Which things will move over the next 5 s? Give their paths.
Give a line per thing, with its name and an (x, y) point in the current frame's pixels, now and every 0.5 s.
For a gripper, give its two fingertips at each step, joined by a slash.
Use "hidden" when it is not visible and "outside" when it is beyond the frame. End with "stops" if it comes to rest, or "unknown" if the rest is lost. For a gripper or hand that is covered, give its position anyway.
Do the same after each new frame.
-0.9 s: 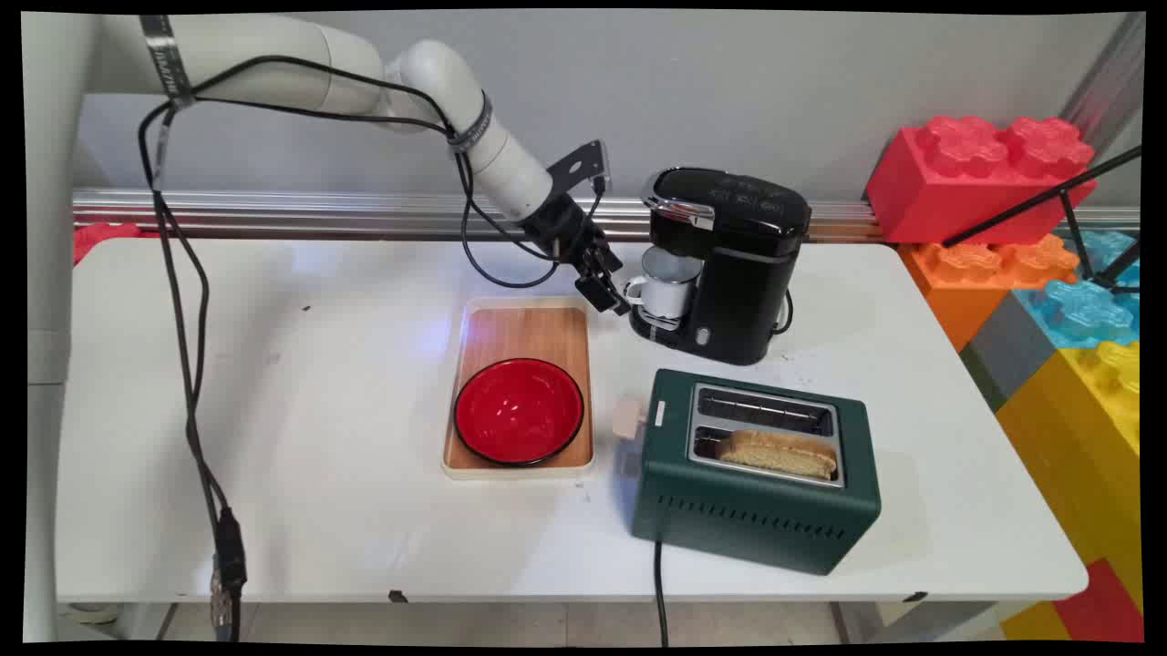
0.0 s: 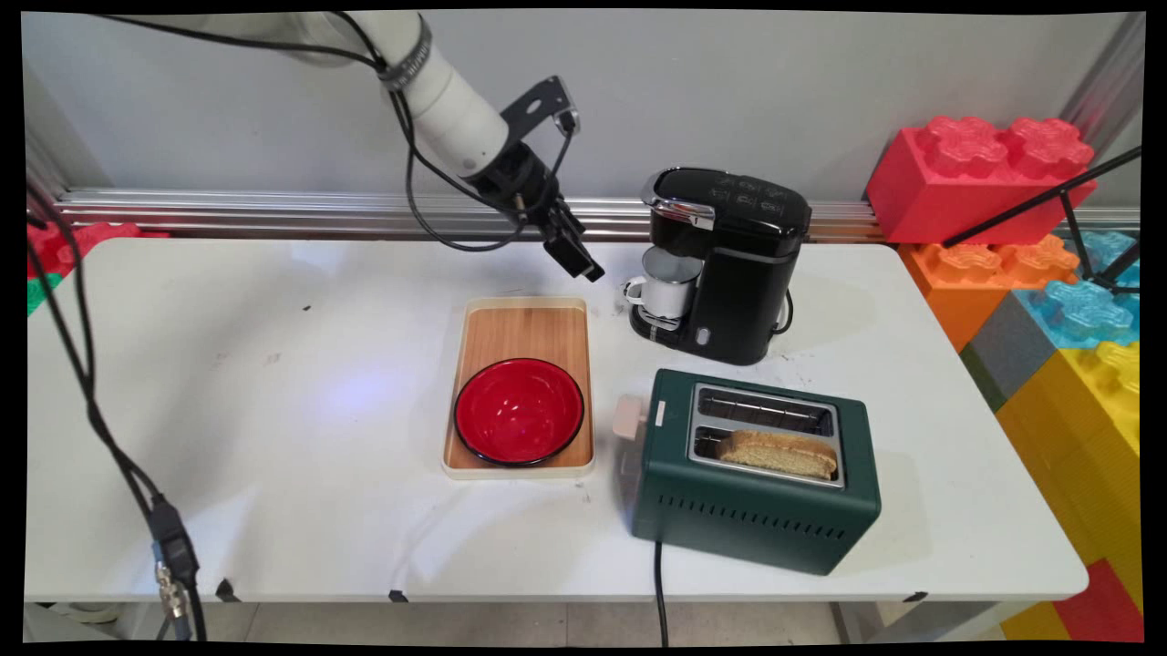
black robot gripper: (598, 277)/(582, 233) (591, 296)/(578, 246) (588, 315)/(579, 259) (586, 324)/(583, 261) (584, 345)/(592, 277) (577, 369)/(593, 300) (577, 384)/(594, 321) (586, 389)/(598, 350) (596, 394)/(602, 379) (608, 401)/(614, 392) (618, 408)/(623, 399)

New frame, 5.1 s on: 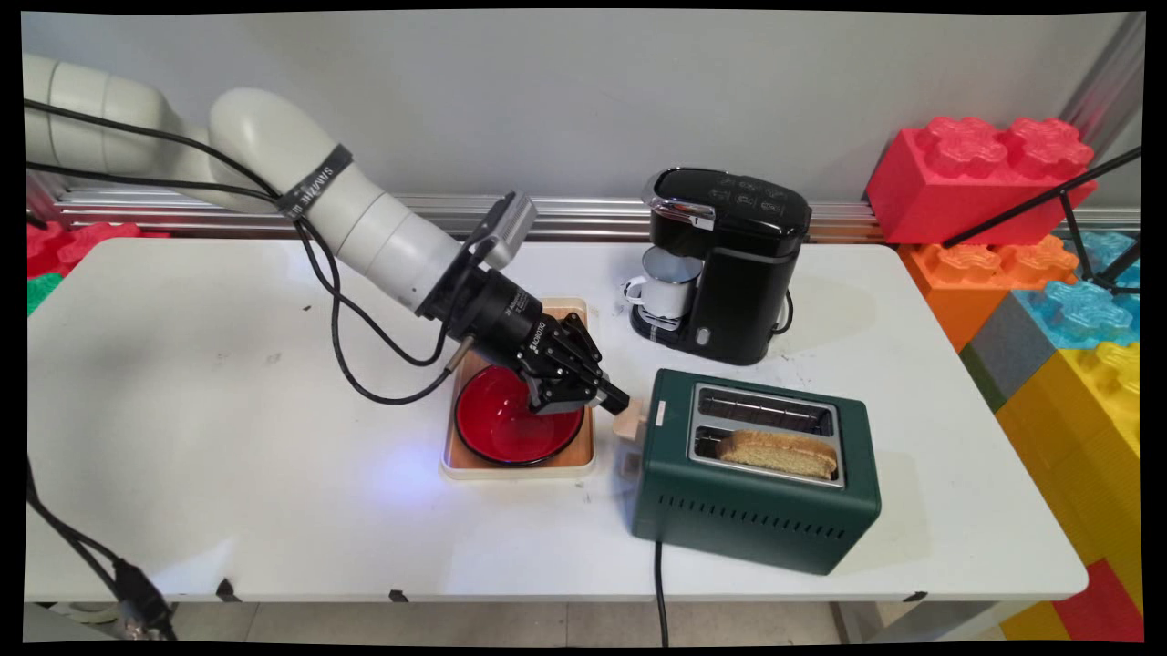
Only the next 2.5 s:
beige toaster lever: (627, 417) (627, 421) (626, 427) (625, 435) (623, 442) (622, 445)
black robot gripper: (620, 410)/(625, 401) (629, 413)/(634, 404) (631, 420)/(636, 411) (631, 428)/(636, 419) (630, 435)/(635, 425) (629, 437)/(634, 428)

